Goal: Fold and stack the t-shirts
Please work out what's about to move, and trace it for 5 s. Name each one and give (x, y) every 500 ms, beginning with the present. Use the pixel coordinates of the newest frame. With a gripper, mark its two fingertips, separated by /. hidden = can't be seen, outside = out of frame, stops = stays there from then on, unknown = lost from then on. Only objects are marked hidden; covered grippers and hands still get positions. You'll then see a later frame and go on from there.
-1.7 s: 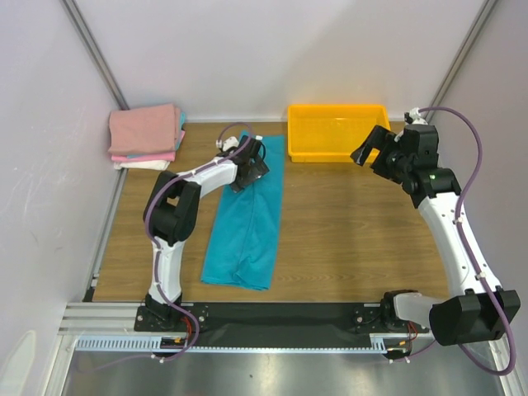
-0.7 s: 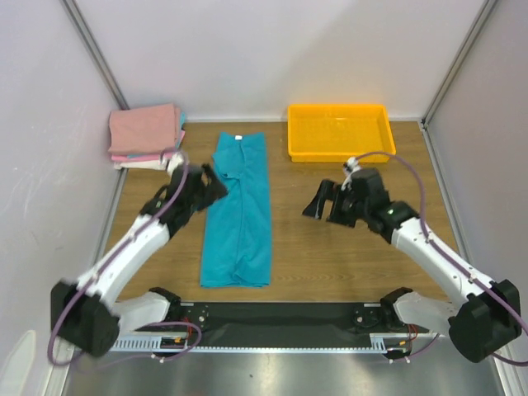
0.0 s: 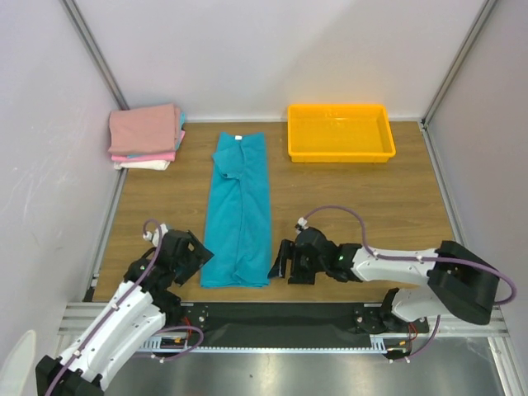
teal t-shirt: (238, 212) (238, 212) (238, 212) (238, 209) (238, 204) (240, 191) (241, 186) (242, 182) (242, 179) stops
robot's left gripper: (193, 272)/(211, 255) (198, 282)/(213, 265) (198, 284)/(209, 272) (202, 281)/(202, 281) (202, 266)/(202, 266) (205, 226)/(205, 226) (210, 203)/(210, 203) (213, 185)/(213, 185) (214, 183)/(214, 183) (207, 184)/(220, 175) (206, 158)/(227, 147)
robot's right gripper: (269, 276)/(287, 280) (259, 280)/(272, 284) (261, 279)/(270, 282) (266, 280)/(266, 280) (263, 262)/(263, 262) (263, 214)/(263, 214) (264, 191)/(264, 191) (265, 181)/(265, 181) (265, 178)/(265, 178) (261, 168)/(268, 171) (259, 158)/(271, 162)

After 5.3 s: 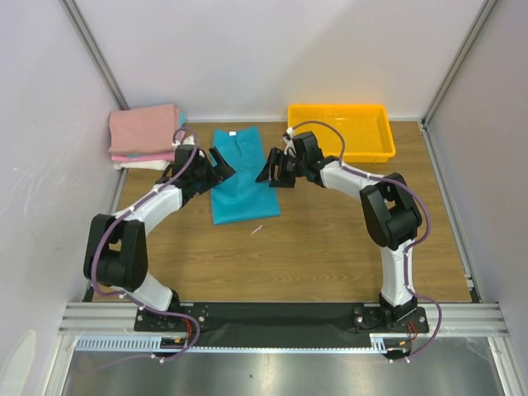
teal t-shirt: (243, 177) (243, 177) (243, 177) (243, 177) (243, 177) (243, 177) (243, 177) (241, 179) (248, 203) (259, 223) (261, 222)
robot's left gripper: (214, 183)/(233, 171) (221, 190)/(239, 177) (219, 175)/(235, 162) (215, 167)/(232, 157) (200, 165)/(220, 154) (206, 217)/(226, 205) (210, 227)/(227, 214) (220, 222)/(221, 221) (230, 250)/(230, 250) (232, 283)/(232, 283) (226, 239)/(226, 239)
robot's right gripper: (258, 181)/(270, 185) (255, 179)/(267, 183) (255, 185)/(268, 189) (257, 187)/(271, 191) (269, 188)/(284, 191) (277, 211)/(292, 214) (274, 212)/(284, 215) (276, 216)/(276, 216) (290, 241)/(290, 241) (303, 275)/(303, 275) (302, 231)/(302, 231)

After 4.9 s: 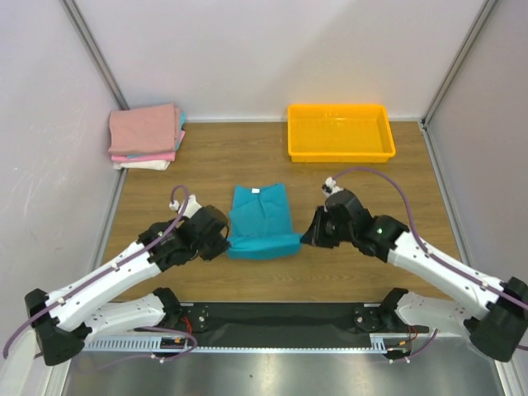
teal t-shirt: (262, 224) (260, 217) (257, 208) (251, 197) (248, 191) (248, 191) (248, 190) (246, 191) (246, 191) (246, 191) (248, 201)
robot's left gripper: (228, 245)/(228, 245) (226, 215)/(226, 215) (225, 194)/(225, 194) (222, 180)/(224, 178) (213, 160)/(233, 148) (234, 170)/(248, 161) (236, 175)/(247, 166) (227, 143)/(246, 137) (208, 179)/(230, 171) (236, 188)/(258, 184) (248, 206)/(269, 212)
robot's right gripper: (303, 240)/(303, 240) (296, 202)/(296, 202) (290, 185)/(290, 185) (282, 171)/(284, 172) (275, 155)/(287, 158) (265, 173)/(268, 174) (272, 184)/(272, 184) (263, 174)/(271, 175) (275, 168)/(295, 171) (312, 172)/(333, 180) (331, 172)/(353, 181)

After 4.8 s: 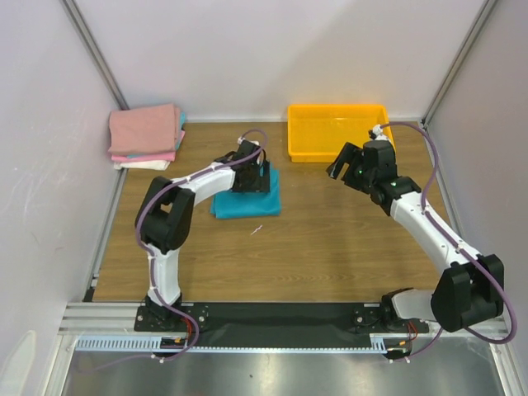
teal t-shirt: (246, 191) (252, 212) (257, 233) (260, 242) (260, 242) (261, 241) (267, 235) (276, 226) (281, 221) stops
robot's left gripper: (244, 191)/(267, 191) (258, 237)/(273, 253) (234, 211)/(258, 222) (211, 240)/(237, 234) (213, 243)/(238, 235) (212, 244)/(237, 235) (213, 242)/(238, 234) (214, 242)/(240, 234) (220, 241)/(246, 234) (242, 191)/(267, 191) (270, 182)/(290, 182)
robot's right gripper: (328, 170)/(349, 179) (328, 186)/(349, 194) (292, 210)/(309, 209) (268, 228)/(279, 224) (263, 226)/(272, 221) (270, 228)/(270, 228) (269, 212)/(269, 212) (288, 202)/(288, 202) (295, 203)/(305, 202) (307, 187)/(314, 188) (305, 224)/(309, 226)

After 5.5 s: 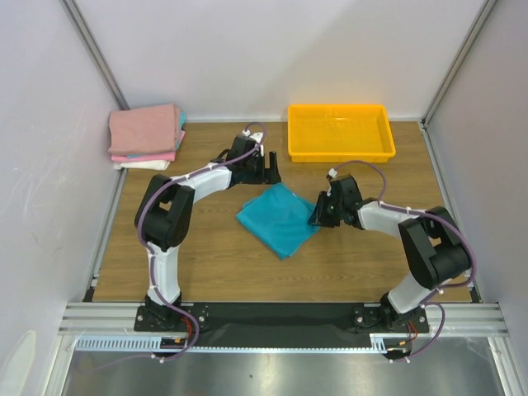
teal t-shirt: (280, 220) (272, 211) (274, 206) (271, 202) (241, 177) (210, 151) (197, 137) (185, 128) (173, 118) (158, 114) (148, 117)
robot's left gripper: (260, 180)/(281, 180) (239, 193)/(262, 194) (235, 207)/(257, 205) (250, 198)/(250, 198) (222, 163)/(222, 163) (194, 128)/(194, 128) (179, 115)/(179, 115) (173, 106)/(173, 106) (155, 98)/(155, 98) (132, 100)/(132, 100) (120, 111)/(122, 111)
robot's right gripper: (309, 222)/(312, 223) (299, 195)/(302, 195) (293, 181)/(300, 182) (330, 154)/(350, 159) (349, 155)/(371, 165) (340, 150)/(361, 160) (334, 135)/(354, 146) (330, 141)/(349, 152) stops

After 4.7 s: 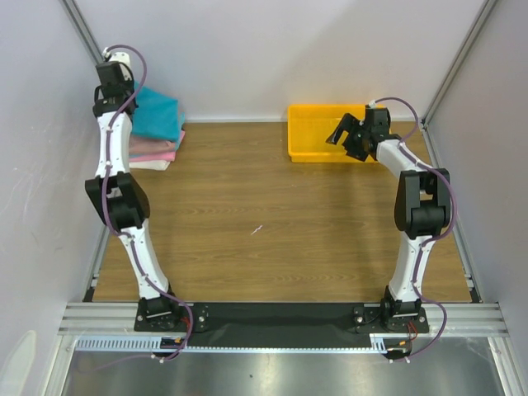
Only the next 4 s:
teal t-shirt: (152, 113) (145, 121) (141, 125) stops
robot's left gripper: (123, 101)/(123, 101) (110, 116)/(133, 115) (119, 91)/(148, 87) (167, 112)/(191, 107) (166, 111)/(190, 106) (136, 126)/(168, 120) (142, 198)/(170, 188) (150, 220)/(175, 208) (152, 221)/(177, 209)
robot's right gripper: (328, 141)/(347, 153) (326, 138)/(345, 149) (319, 132)/(338, 142) (319, 132)/(338, 143) (321, 126)/(340, 136) (348, 102)/(372, 110) (372, 177)/(396, 191) (374, 203)/(396, 219) (372, 203)/(394, 219)

